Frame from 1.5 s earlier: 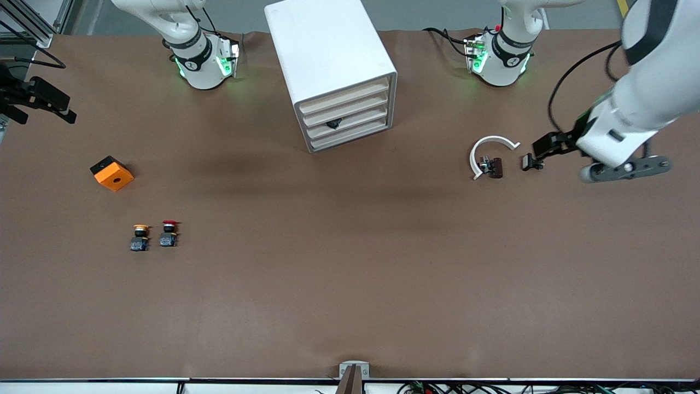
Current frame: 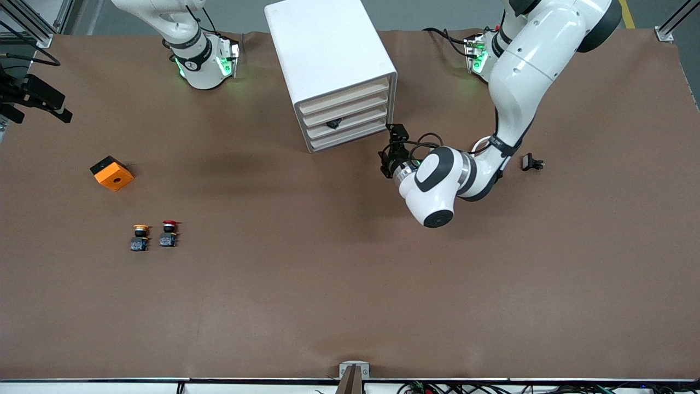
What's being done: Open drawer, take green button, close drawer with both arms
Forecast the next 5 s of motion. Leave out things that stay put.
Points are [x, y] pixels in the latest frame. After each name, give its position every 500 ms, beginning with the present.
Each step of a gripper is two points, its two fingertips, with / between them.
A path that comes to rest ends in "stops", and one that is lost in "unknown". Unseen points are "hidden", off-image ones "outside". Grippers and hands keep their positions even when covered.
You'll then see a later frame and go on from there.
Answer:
white drawer: [343, 114] [343, 114] [344, 114] [346, 121] [349, 128] [351, 135] [352, 138] stops
green button: [334, 123] [334, 123] [334, 123] [339, 132] [343, 142] [348, 150] [349, 154] [351, 158] stops
robot's left gripper: [381, 151]/[388, 125] [369, 141]/[371, 123] [360, 131]/[360, 117] [355, 118]/[355, 114] [357, 124]/[357, 122] [366, 152]/[366, 150] [370, 176]/[367, 164] [394, 207]/[389, 183] [450, 239]/[443, 210] [497, 259]/[494, 224] [536, 255]/[549, 221]
robot's right gripper: [26, 120]/[70, 120] [23, 120]/[68, 120] [22, 120]/[66, 120] [19, 119]/[64, 120] [22, 121]/[66, 122] [54, 153]/[94, 153] [79, 161]/[118, 163] [193, 155]/[228, 167] [287, 156]/[317, 172] [322, 159]/[350, 172] [332, 157]/[359, 170]

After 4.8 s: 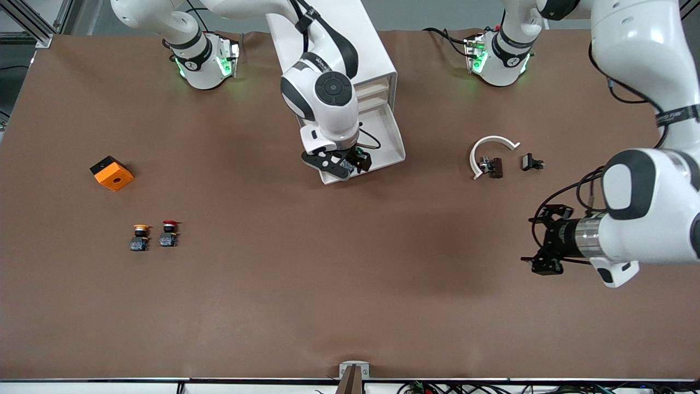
white drawer: [354, 143] [354, 143] [354, 143] [354, 143] [354, 142] [353, 141] [349, 130] [344, 117] stops
green button: [351, 160] [351, 160] [351, 160] [351, 160] [348, 161] [346, 163] [289, 185] [225, 210] [213, 220] [201, 230] [198, 233]
robot's left gripper: [525, 258]/[532, 223] [531, 244]/[555, 217] [480, 233]/[509, 215] [436, 209]/[466, 198] [410, 195]/[440, 190] [394, 182]/[421, 176] [372, 166]/[398, 158] [356, 143]/[382, 134] [350, 133]/[375, 123] [347, 138]/[372, 127] [387, 195]/[412, 180]
robot's right gripper: [331, 157]/[359, 169] [332, 160]/[359, 172] [336, 163]/[362, 175] [342, 167]/[354, 172] [343, 167]/[354, 173] [338, 165]/[350, 170] [287, 191]/[301, 194] [210, 226]/[224, 227] [193, 242]/[207, 242] [186, 245]/[198, 245] [189, 244]/[202, 244]

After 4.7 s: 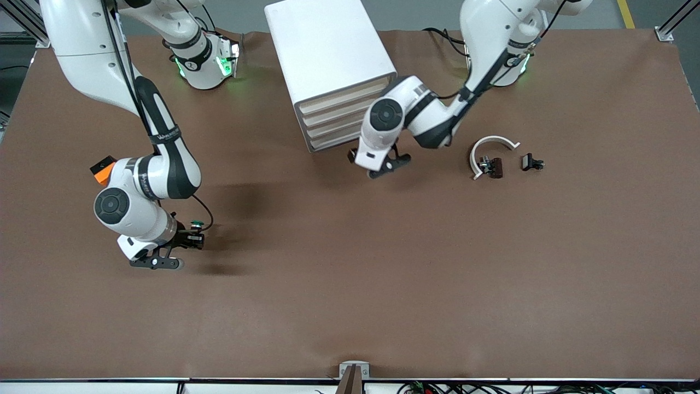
robot's left gripper: [359, 160]/[384, 148] [416, 217]/[442, 201] [485, 242]/[517, 228] [529, 231]/[570, 218] [564, 213]/[608, 202] [599, 175]/[645, 168] [600, 135]/[647, 130] [587, 106]/[634, 102] [584, 113]/[630, 109] [585, 127]/[631, 123] [585, 127]/[631, 122]
robot's right gripper: [187, 246]/[199, 246] [189, 243]/[202, 244] [188, 242]/[201, 243] [189, 243]/[201, 244] [185, 243]/[203, 245] [175, 245]/[203, 246] [145, 231]/[177, 230] [89, 208]/[130, 207] [53, 204]/[98, 203] [15, 163]/[63, 161] outside/[41, 144]

